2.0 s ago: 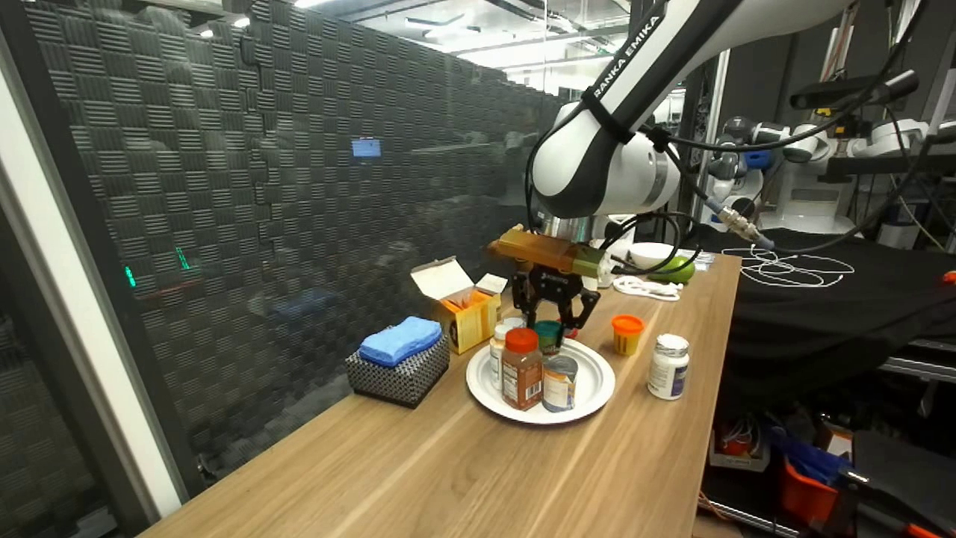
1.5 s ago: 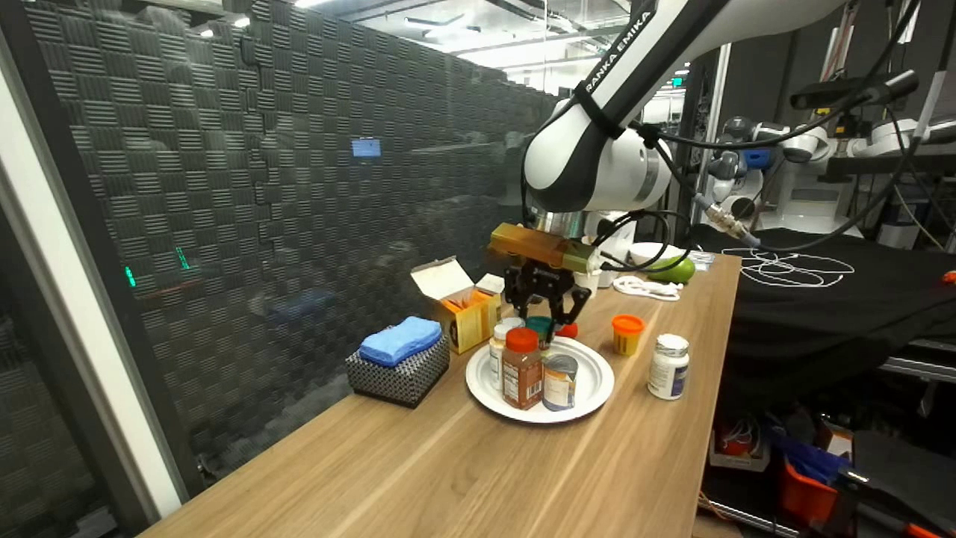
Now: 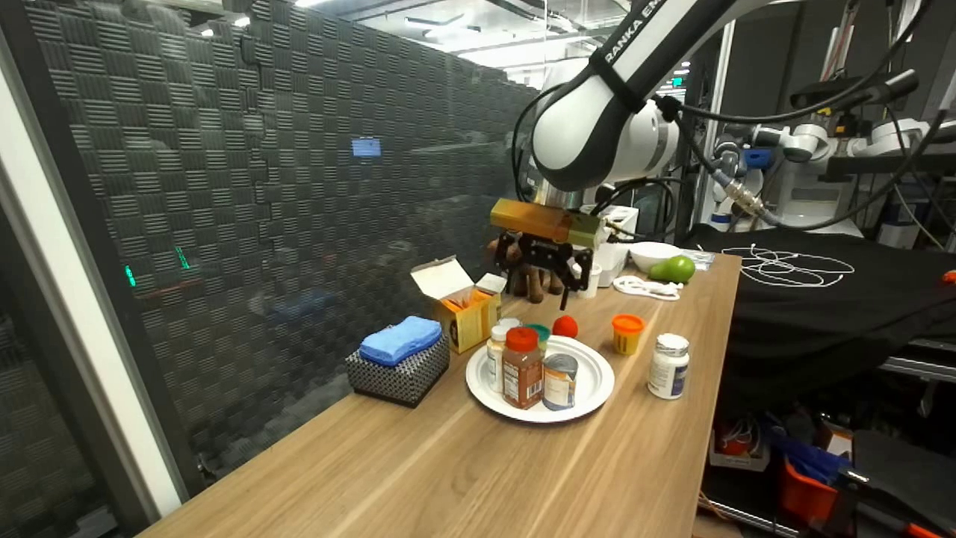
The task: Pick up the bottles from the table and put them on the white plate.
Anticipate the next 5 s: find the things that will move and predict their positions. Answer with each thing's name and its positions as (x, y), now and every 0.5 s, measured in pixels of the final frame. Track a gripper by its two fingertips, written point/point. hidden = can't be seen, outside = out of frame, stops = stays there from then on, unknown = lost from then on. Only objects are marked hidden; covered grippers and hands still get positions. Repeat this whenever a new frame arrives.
white pill bottle with blue label: (668, 368) (668, 368) (668, 368) (668, 368) (668, 368) (668, 368) (668, 368) (664, 361) (625, 326) (590, 313) (569, 324)
gripper: (562, 309)/(512, 294) (583, 242)/(527, 227) (634, 275)/(571, 265) (703, 288)/(640, 290) (712, 306)/(653, 314) (715, 342)/(659, 354) (709, 351)/(660, 360) (687, 346)/(661, 350) (648, 311)/(624, 317) (606, 294)/(583, 300) (587, 311)/(565, 317)

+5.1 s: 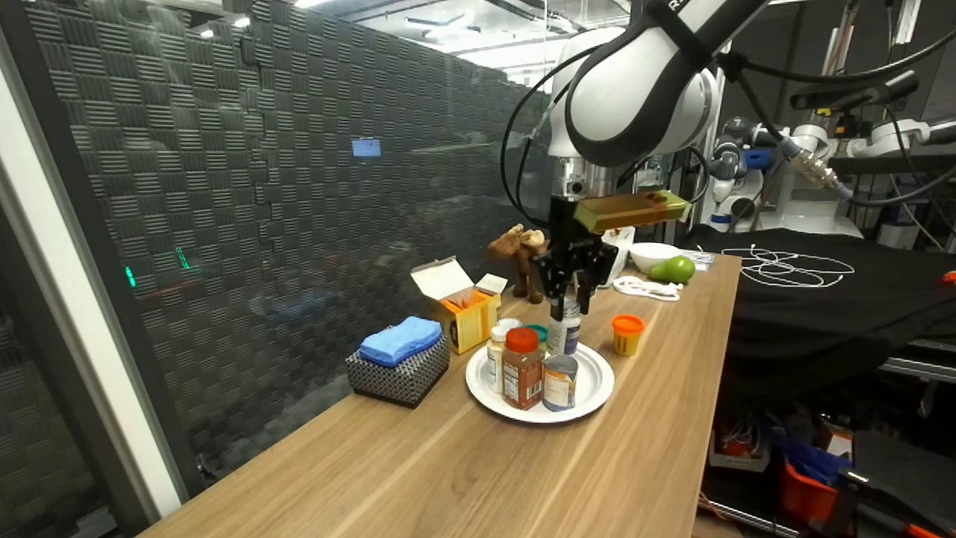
white pill bottle with blue label: (565, 327) (548, 340) (545, 351) stops
gripper: (582, 312)/(560, 319) (563, 322)/(541, 328) (561, 334)/(539, 341) (569, 324)/(530, 335) (576, 291)/(529, 300) (602, 287)/(556, 296) (640, 295)/(594, 304) (658, 307)/(610, 317) (654, 314)/(607, 322) (649, 327)/(612, 332) (641, 324)/(614, 328)

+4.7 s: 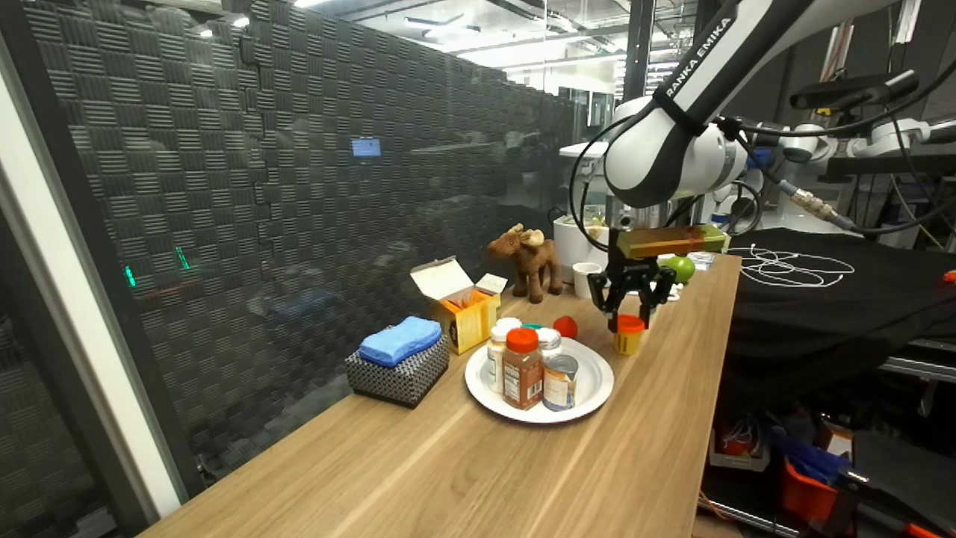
yellow tub with orange lid: (627, 335) (621, 321) (594, 316) (585, 338) (583, 353) (582, 355) (583, 352) (585, 359) (586, 368) stops
gripper: (643, 328)/(616, 332) (638, 313)/(610, 317) (609, 307)/(581, 312) (601, 329)/(572, 335) (599, 349)/(570, 353) (599, 347)/(570, 350) (599, 342)/(570, 345) (601, 349)/(572, 353) (604, 358)/(574, 363) (616, 346)/(567, 353) (619, 316)/(570, 320)

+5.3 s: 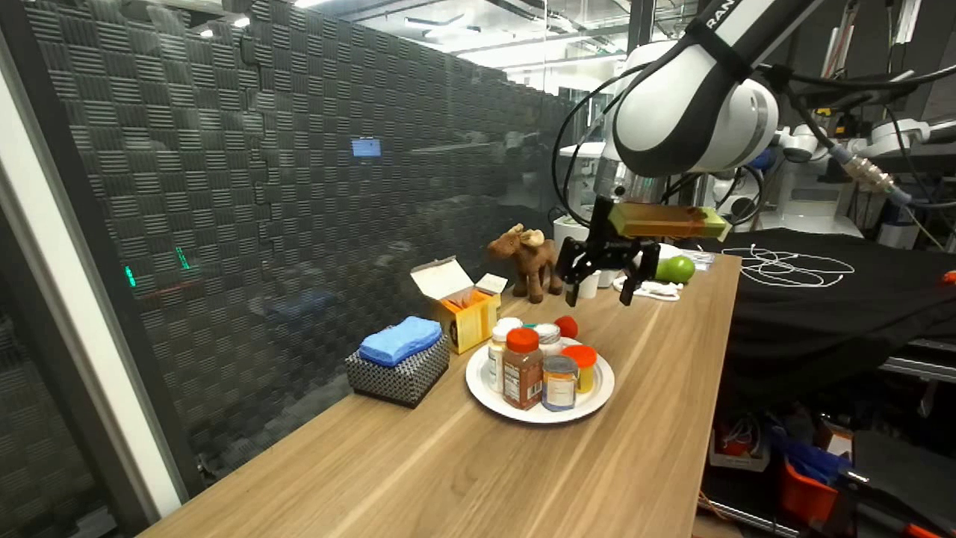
small red toy fruit: (565, 327) (565, 327) (565, 327) (565, 327) (564, 326) (564, 324) (564, 316) (568, 306) (567, 321) (566, 334) (567, 348)
gripper: (623, 304)/(573, 306) (617, 320)/(568, 320) (604, 322)/(557, 322) (595, 333)/(548, 330) (588, 334)/(542, 332) (579, 338)/(549, 336) (576, 326)/(551, 324) (581, 312)/(554, 309) (580, 338)/(551, 336) (580, 337)/(552, 334) (583, 330)/(552, 326)

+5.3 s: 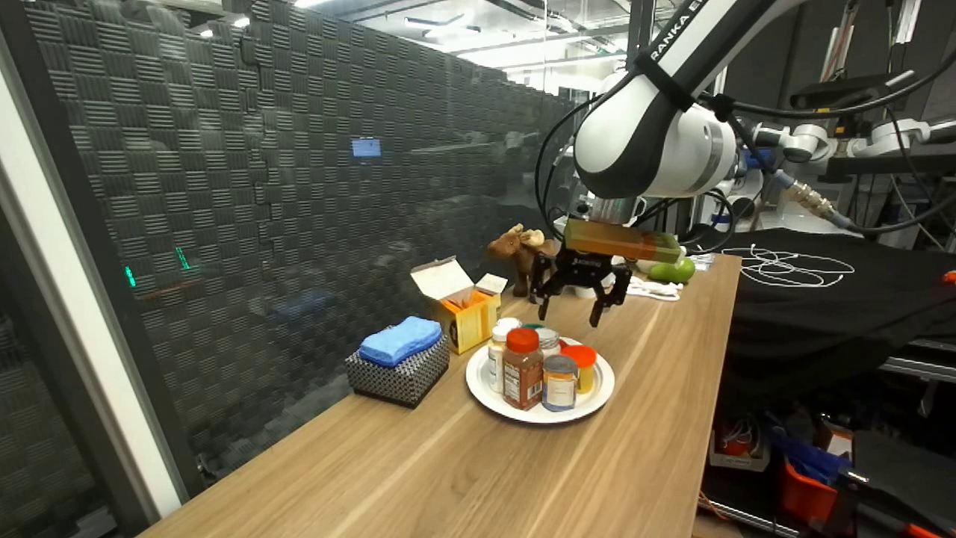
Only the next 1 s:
gripper: (591, 326)/(545, 320) (595, 306)/(542, 301) (618, 221)/(565, 227)

